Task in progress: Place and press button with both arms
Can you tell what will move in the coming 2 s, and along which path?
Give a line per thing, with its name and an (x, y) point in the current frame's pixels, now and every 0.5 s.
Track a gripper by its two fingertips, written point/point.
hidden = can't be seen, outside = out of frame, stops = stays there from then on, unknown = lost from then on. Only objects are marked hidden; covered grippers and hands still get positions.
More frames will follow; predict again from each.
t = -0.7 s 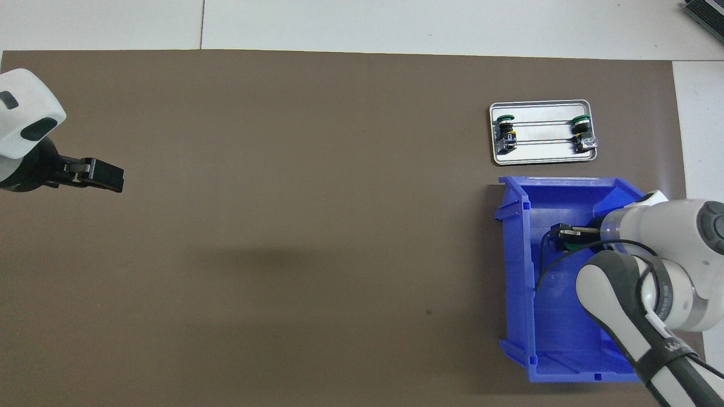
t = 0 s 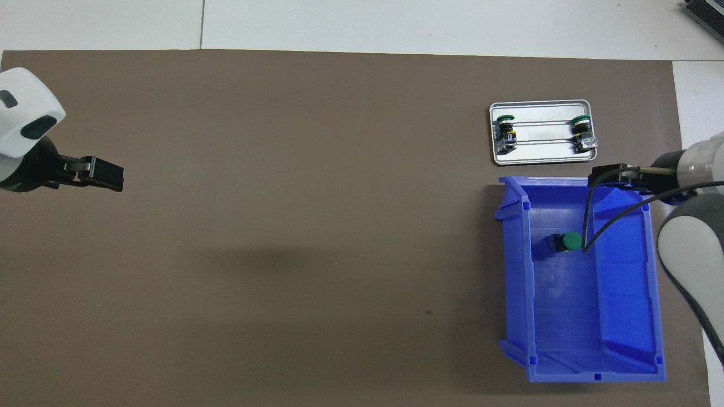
robot's right gripper: (641, 189)/(591, 182) (706, 184)/(640, 181) (679, 179)/(614, 180) (674, 180)/(610, 180) (685, 186)/(620, 185)

